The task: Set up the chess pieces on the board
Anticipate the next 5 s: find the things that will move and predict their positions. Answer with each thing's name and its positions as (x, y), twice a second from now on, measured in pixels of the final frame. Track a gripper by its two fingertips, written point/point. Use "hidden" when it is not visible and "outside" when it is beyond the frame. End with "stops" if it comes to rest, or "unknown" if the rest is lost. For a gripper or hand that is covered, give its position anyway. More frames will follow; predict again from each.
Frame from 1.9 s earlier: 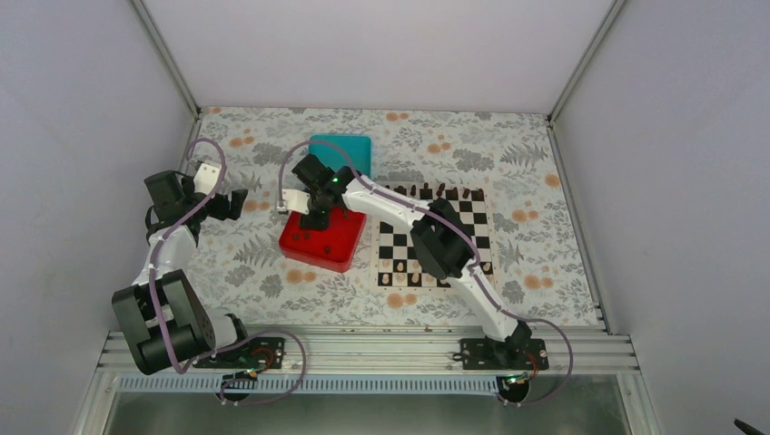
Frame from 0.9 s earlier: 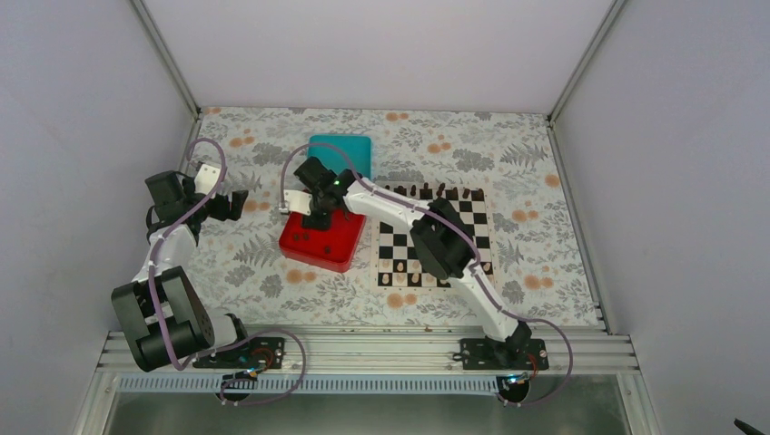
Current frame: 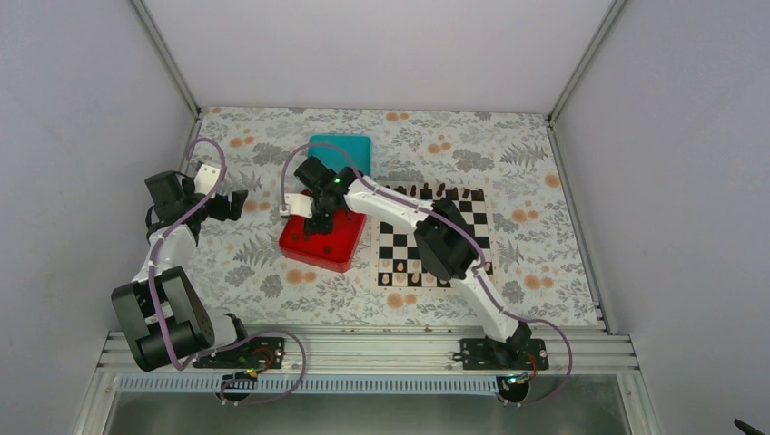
dark chess pawn: (306, 236) (306, 236) hidden hidden hidden hidden hidden hidden hidden (454, 204) hidden
robot's right gripper: (306, 234)/(307, 218) (305, 239)/(306, 224) (305, 238)/(305, 231) (308, 228)/(308, 225) (388, 179)/(389, 176) (450, 200)/(452, 198) (454, 206)/(456, 205) (453, 204)/(455, 202) (451, 207)/(457, 202) (424, 177)/(432, 166) (323, 191)/(327, 175)

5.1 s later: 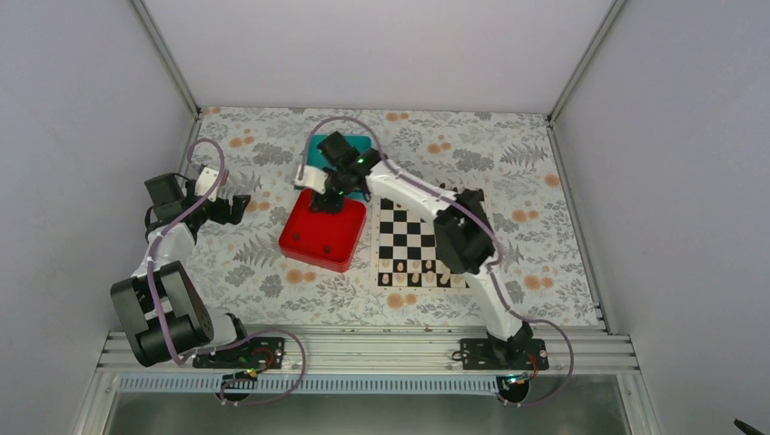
robot's right gripper: (310, 211)/(313, 197) (289, 227)/(291, 211) (304, 241)/(305, 227) (295, 240)/(296, 226) (295, 239)/(296, 232) (304, 222)/(304, 220) (403, 187)/(404, 184) (462, 205)/(464, 203) (467, 212)/(469, 210) (467, 202)/(469, 200) (467, 205)/(469, 203)

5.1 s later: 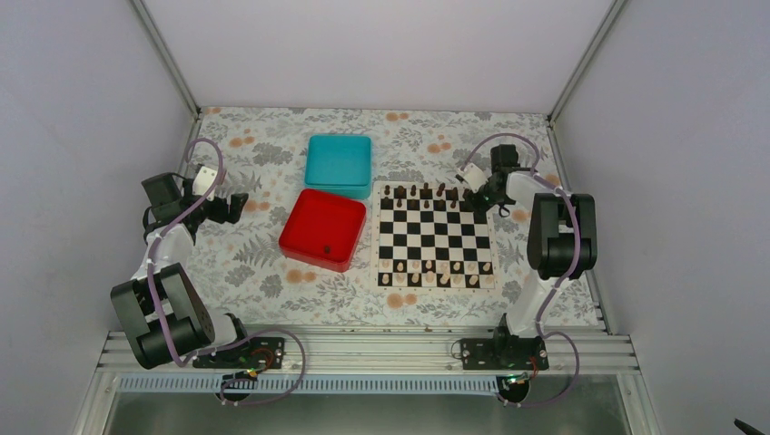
robot's right gripper: (467, 204)/(469, 202) (466, 205)/(471, 201) (470, 185)/(477, 178) (399, 180)/(405, 167) (340, 228)/(342, 214) (329, 248)/(329, 234) (326, 256)/(326, 242) (324, 251)/(324, 248) (346, 201)/(347, 198) (462, 181)/(464, 179) (482, 195)/(484, 193)

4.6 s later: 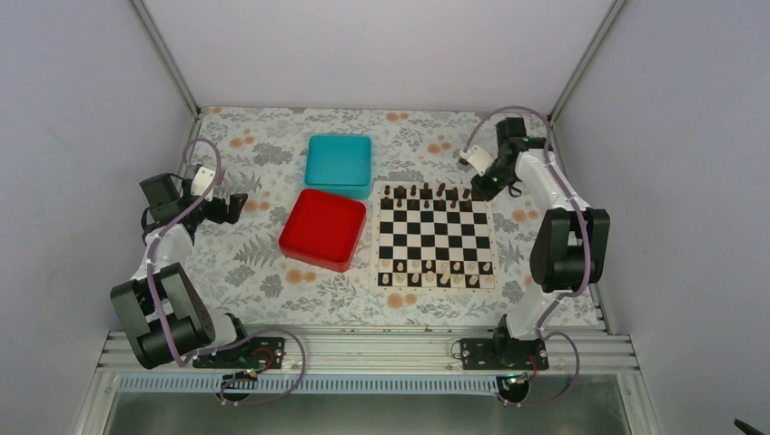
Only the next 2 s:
robot's right gripper: (473, 192)/(475, 190) (482, 199)/(484, 197) (478, 202)/(480, 201) (476, 205)/(481, 201) (477, 185)/(492, 173)

